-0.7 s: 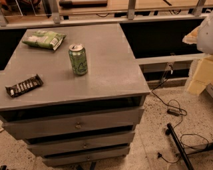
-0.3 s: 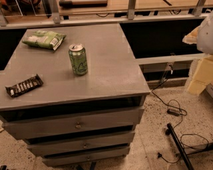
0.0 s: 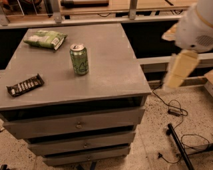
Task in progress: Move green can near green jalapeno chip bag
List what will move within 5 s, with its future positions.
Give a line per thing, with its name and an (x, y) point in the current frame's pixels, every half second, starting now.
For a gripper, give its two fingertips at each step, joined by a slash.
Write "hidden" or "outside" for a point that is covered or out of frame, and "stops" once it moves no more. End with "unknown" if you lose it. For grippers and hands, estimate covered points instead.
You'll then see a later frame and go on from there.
green soda can: (78, 60) (78, 60) (78, 60) (78, 60) (78, 60) (78, 60) (78, 60) (77, 56) (73, 40) (70, 26) (69, 20)
robot gripper: (168, 90)/(162, 37) (120, 83)/(113, 34) (100, 78)/(93, 32) (94, 73)/(88, 31) (82, 68)/(82, 32) (77, 66)/(77, 37) (73, 63)/(72, 42) (69, 56)/(68, 40) (64, 40)/(64, 25) (59, 24)/(60, 11) (58, 17)/(59, 7)

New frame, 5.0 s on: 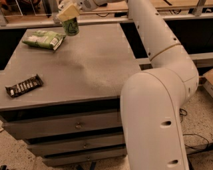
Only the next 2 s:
green soda can: (69, 20) (66, 25) (66, 30) (66, 34) (67, 36)
robot gripper: (58, 17)/(59, 7) (56, 22)/(57, 12) (55, 26)/(57, 17) (55, 29)/(58, 21) (56, 31)/(59, 23)

